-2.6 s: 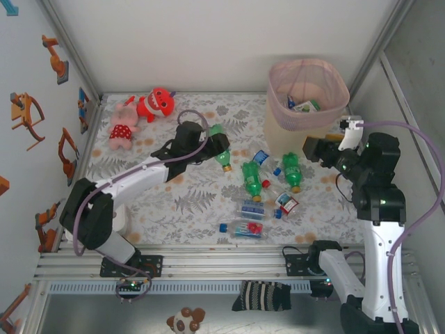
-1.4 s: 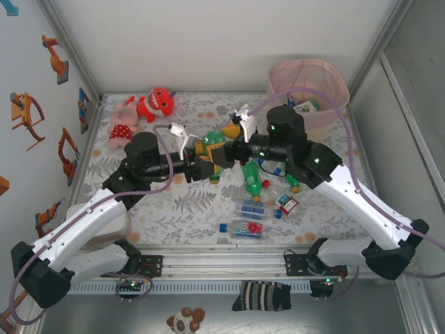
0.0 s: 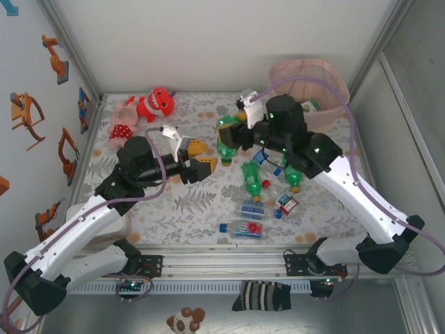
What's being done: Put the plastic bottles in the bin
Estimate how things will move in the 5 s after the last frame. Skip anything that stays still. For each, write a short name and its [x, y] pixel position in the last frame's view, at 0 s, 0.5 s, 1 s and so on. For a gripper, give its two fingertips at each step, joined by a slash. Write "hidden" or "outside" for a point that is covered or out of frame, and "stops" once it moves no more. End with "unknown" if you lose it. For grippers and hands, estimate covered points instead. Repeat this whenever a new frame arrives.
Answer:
green bottle with yellow cap: [227, 140] [276, 98] [318, 74] [318, 103] [317, 108] [321, 110] hidden hidden [322, 110] stops
robot's left gripper: [207, 146]/[216, 161] [201, 148]/[211, 162] [199, 148]/[209, 163] [197, 151]/[207, 165] [197, 151]/[208, 165] [199, 151]/[210, 165] [204, 159]/[213, 172] [198, 157]/[210, 166] [165, 150]/[178, 151] [148, 148]/[161, 149] [147, 150]/[161, 151]
robot's right gripper: [219, 129]/[233, 120] [277, 76]/[295, 71] [313, 58]/[331, 57] [310, 88]/[325, 87] [306, 101]/[324, 100] [311, 88]/[331, 87] [302, 90]/[322, 87] [251, 145]/[264, 132] [224, 200]/[230, 182] [216, 230]/[218, 211] [221, 236]/[223, 221]

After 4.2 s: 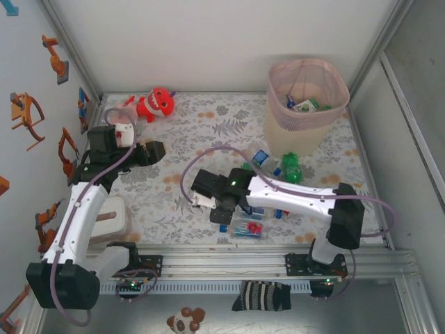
clear bottle with red and blue label: [244, 229] [244, 229] [244, 229] [243, 226] [233, 212] [239, 160] [280, 104] [307, 98] [321, 98] [314, 107] [311, 108]
robot's right gripper: [219, 216]/[222, 197] [217, 233]/[219, 215] [221, 235]/[223, 222] [222, 229]/[223, 222] [204, 210]/[207, 202] [221, 139]/[227, 134] [288, 63]/[298, 61] [329, 50]/[339, 50] [318, 78]/[325, 78] [308, 89]/[319, 89] [315, 74]/[330, 74]

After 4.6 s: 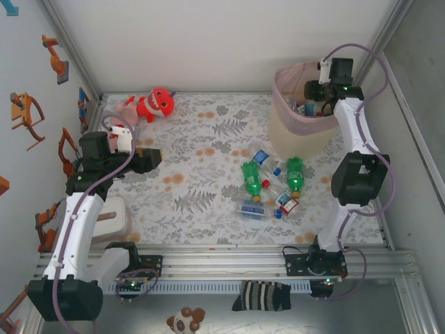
clear bottle with red and blue label: [313, 109] [311, 107] [309, 106] [307, 104] [303, 100] stops
green bottle with yellow cap: [295, 176] [295, 176] [295, 176] [295, 176] [295, 176] [295, 176] [296, 176] [300, 176] [312, 154] [325, 126] [320, 99]
beige bin with pink liner: [311, 109] [311, 109] [311, 109] [311, 108] [307, 104] stops
robot's left gripper: [146, 150]/[160, 153] [146, 150]/[160, 153] [148, 151]/[162, 154] [157, 150]/[170, 154] [155, 138]/[169, 143] [156, 140]/[170, 146] [155, 140]/[169, 145] [155, 140]/[169, 145] [153, 139]/[168, 144] stops
robot's right gripper: [308, 89]/[321, 89] [318, 70]/[333, 71] [319, 122]/[328, 123] [304, 138]/[308, 139] [286, 134]/[291, 134] [289, 159]/[302, 162] [288, 173]/[305, 177] [293, 175]/[307, 179] [301, 162]/[316, 166] [317, 124]/[334, 128] [318, 77]/[336, 79]

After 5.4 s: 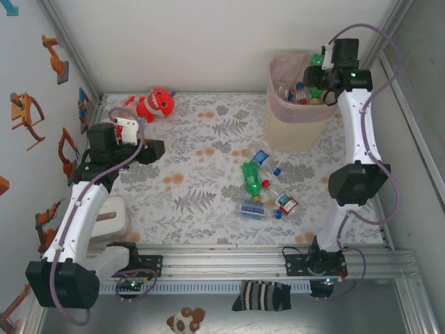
green bottle with yellow cap: [316, 78] [307, 89] [308, 90] [312, 96] [313, 95] [315, 93] stops
green bottle with yellow cap: [252, 180] [252, 180] [252, 180] [252, 180] [252, 180] [252, 180] [252, 180] [252, 180] [252, 180] [252, 180] [246, 160]
robot's right gripper: [309, 77]/[325, 79] [298, 92]/[314, 94] [297, 91]/[316, 94] [303, 81]/[322, 84] [303, 93]/[317, 94] [289, 101]/[302, 101] [253, 143]/[270, 141] [239, 168]/[258, 164] [240, 174]/[257, 170] [242, 173]/[255, 170] [237, 155]/[251, 153]

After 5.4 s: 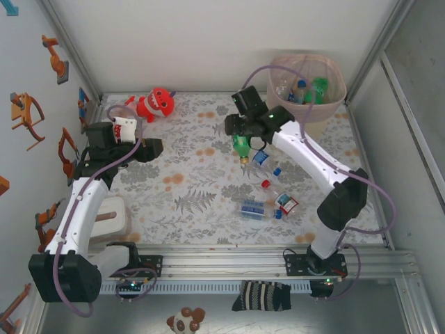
green bottle with yellow cap: [241, 140] [274, 76] [306, 61] [303, 67] [300, 72] [297, 76] [295, 79] stops
robot's right gripper: [231, 126]/[246, 125] [271, 60]/[284, 67] [316, 46]/[322, 60] [309, 57]/[311, 73] [316, 50]/[321, 71] [314, 33]/[323, 49] [306, 53]/[313, 68] [311, 43]/[319, 57] [293, 75]/[308, 83] [250, 152]/[263, 142] [238, 203]/[242, 184]

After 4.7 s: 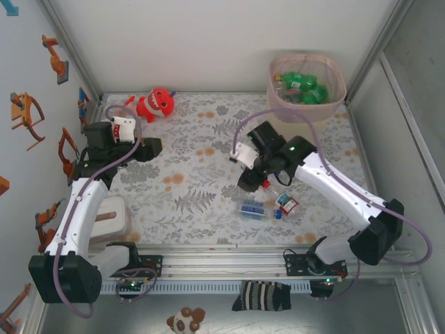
clear bottle with blue label: [257, 209] [257, 209] [257, 209] [255, 209] [243, 204] [243, 155] [276, 89] [316, 58] [321, 64] [322, 74] [321, 79]
robot's right gripper: [242, 183]/[250, 166] [237, 212]/[239, 191] [240, 218]/[242, 199] [240, 214]/[241, 201] [224, 202]/[228, 190] [229, 144]/[239, 135] [274, 74]/[288, 69] [317, 42]/[333, 41] [320, 49]/[334, 46] [318, 65]/[331, 62] [315, 64]/[333, 61]

